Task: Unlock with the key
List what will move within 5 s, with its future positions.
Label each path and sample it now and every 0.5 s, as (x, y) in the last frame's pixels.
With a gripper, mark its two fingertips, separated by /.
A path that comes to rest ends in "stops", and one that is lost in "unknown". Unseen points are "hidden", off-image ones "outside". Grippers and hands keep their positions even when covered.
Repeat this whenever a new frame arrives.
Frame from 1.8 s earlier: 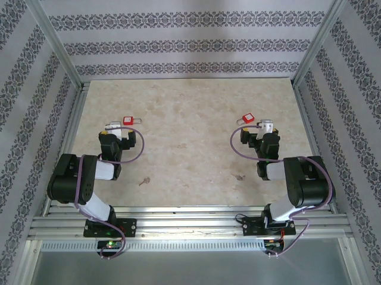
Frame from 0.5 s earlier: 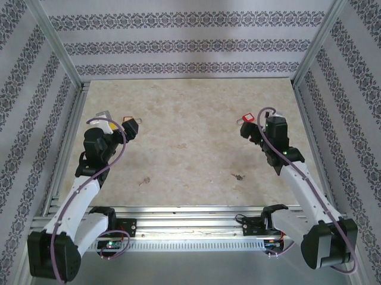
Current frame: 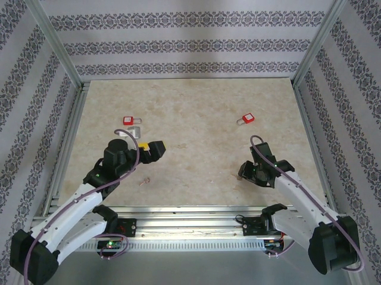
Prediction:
silver key on a ring: (239, 177) (239, 177) (231, 154) (218, 138) (207, 137) (203, 138) (202, 140) (201, 141) (203, 144) (204, 147) (205, 147)
robot's left gripper: (148, 144)/(164, 143) (155, 151)/(171, 150) (170, 155)/(184, 150) (195, 143)/(198, 132) (207, 141)/(203, 127) (208, 142)/(204, 128) (210, 140)/(205, 127) (211, 141)/(205, 128) (211, 139)/(208, 130) (208, 139)/(206, 132) (206, 137)/(206, 137)
robot's right gripper: (242, 173)/(251, 177) (241, 175)/(244, 177) (239, 157)/(239, 157) (218, 133)/(219, 133) (207, 131)/(207, 131) (207, 138)/(207, 138) (207, 139)/(207, 139) (203, 138)/(203, 138) (206, 144)/(206, 144) (207, 145)/(208, 145) (209, 147)/(209, 147)

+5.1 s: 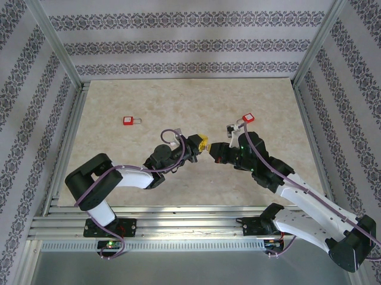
silver key on a ring: (206, 147) (198, 140) (200, 143) stops
robot's left gripper: (206, 137)/(206, 137) (201, 127)/(201, 126) (205, 131)/(205, 130) (205, 130)/(205, 130) (206, 131)/(206, 131) (207, 131)/(207, 131) (207, 132)/(207, 132) (206, 131)/(206, 131) (206, 130)/(206, 130) (207, 130)/(207, 130) (204, 136)/(208, 136)
robot's right gripper: (209, 147)/(209, 147) (208, 141)/(213, 143) (203, 142)/(205, 144) (205, 145)/(207, 146) (199, 147)/(202, 147) stops

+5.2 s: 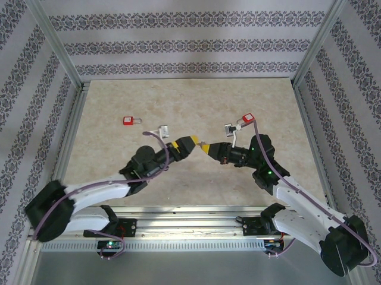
silver key on a ring: (202, 144) (201, 150) (201, 154) (202, 154) stops
red padlock: (131, 121) (131, 121) hidden (131, 121) (131, 121) (131, 123) (130, 135) (134, 141) stops
robot's left gripper: (188, 140)/(196, 138) (155, 141)/(168, 134) (131, 127)/(150, 118) (128, 116)/(137, 116) (118, 110)/(128, 110) (125, 115)/(128, 115) (120, 133)/(123, 132) (123, 142)/(125, 141) (121, 140)/(137, 137) (130, 140)/(143, 141) (130, 142)/(141, 142)
robot's right gripper: (202, 148)/(202, 148) (202, 154)/(203, 154) (202, 157)/(202, 157) (204, 157)/(204, 157) stops

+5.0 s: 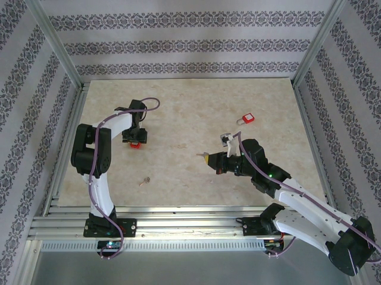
silver key on a ring: (204, 154) (204, 154) (198, 148) (188, 137) (179, 129) (177, 130) (175, 130) (174, 130) (173, 130) (170, 130) (168, 129)
red padlock: (135, 141) (138, 143) (145, 137) (156, 126) (163, 117) (162, 119) (162, 121) (161, 122) (161, 123) stops
robot's left gripper: (130, 142)/(141, 142) (133, 142)/(141, 142) (149, 124)/(154, 120) (163, 118)/(163, 112) (164, 118)/(162, 111) (163, 121)/(162, 114) (163, 122)/(161, 115) (163, 124)/(161, 118) (162, 125)/(161, 119) (160, 126)/(159, 119) (159, 127)/(159, 120)
robot's right gripper: (205, 158)/(205, 158) (206, 158)/(206, 158) (201, 151)/(201, 151) (182, 142)/(182, 142) (180, 133)/(180, 132) (178, 132)/(178, 132) (176, 134)/(176, 134) (175, 133)/(175, 133) (174, 133)/(174, 133) (170, 133)/(170, 133) (167, 133)/(167, 133)

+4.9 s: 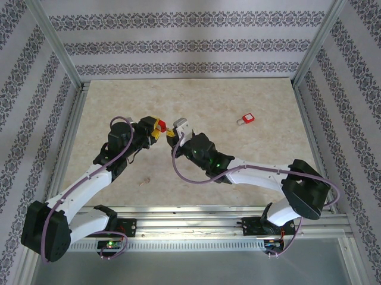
silver key on a ring: (167, 129) (169, 128) (172, 125) (174, 122) (176, 119) (178, 118) (180, 116) (181, 115) (183, 112) (182, 119) (179, 136)
red padlock: (159, 124) (161, 123) (164, 120) (166, 116) (169, 113) (170, 112) (171, 110) (171, 109) (173, 106) (173, 112) (174, 125)
robot's left gripper: (160, 127)/(159, 120) (161, 126)/(161, 119) (165, 123)/(165, 117) (167, 117)/(167, 112) (168, 113)/(168, 111) (169, 110)/(171, 109) (170, 109)/(172, 110) (170, 108)/(173, 111) (172, 105)/(176, 110) (172, 108)/(176, 112) (169, 120)/(173, 124)
robot's right gripper: (167, 133)/(168, 133) (169, 131)/(169, 131) (171, 129)/(171, 128) (174, 124)/(174, 124) (174, 123)/(175, 123) (176, 120)/(176, 120) (178, 119)/(178, 119) (178, 118)/(178, 118) (181, 115)/(181, 115) (181, 115)/(181, 115) (193, 115)/(195, 116)

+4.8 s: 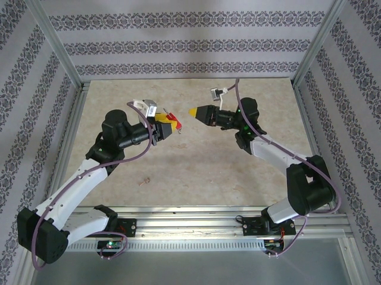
silver key on a ring: (180, 131) (178, 145) (176, 149) (175, 152) (173, 156) hidden hidden hidden (203, 180) (210, 185) (208, 183)
red padlock: (173, 120) (174, 132) (175, 136) (175, 139) (176, 143) (176, 148) (178, 150) (189, 157) (207, 168) (214, 175) (211, 172)
robot's left gripper: (171, 118)/(175, 122) (172, 132)/(177, 136) (171, 142)/(176, 146) (173, 143)/(178, 147) (173, 143)/(178, 148) (169, 141)/(181, 152) (168, 148)/(180, 159) (163, 147)/(177, 157) (161, 147)/(175, 157) (158, 141)/(173, 151) (160, 144)/(175, 153)
robot's right gripper: (189, 112)/(190, 113) (192, 120)/(195, 121) (181, 135)/(184, 135) (177, 138)/(180, 138) (178, 138)/(179, 138) (180, 138)/(180, 138) (180, 138)/(180, 138) (187, 140)/(188, 140) (210, 157)/(210, 157) (217, 162)/(218, 162) (213, 159)/(213, 159)

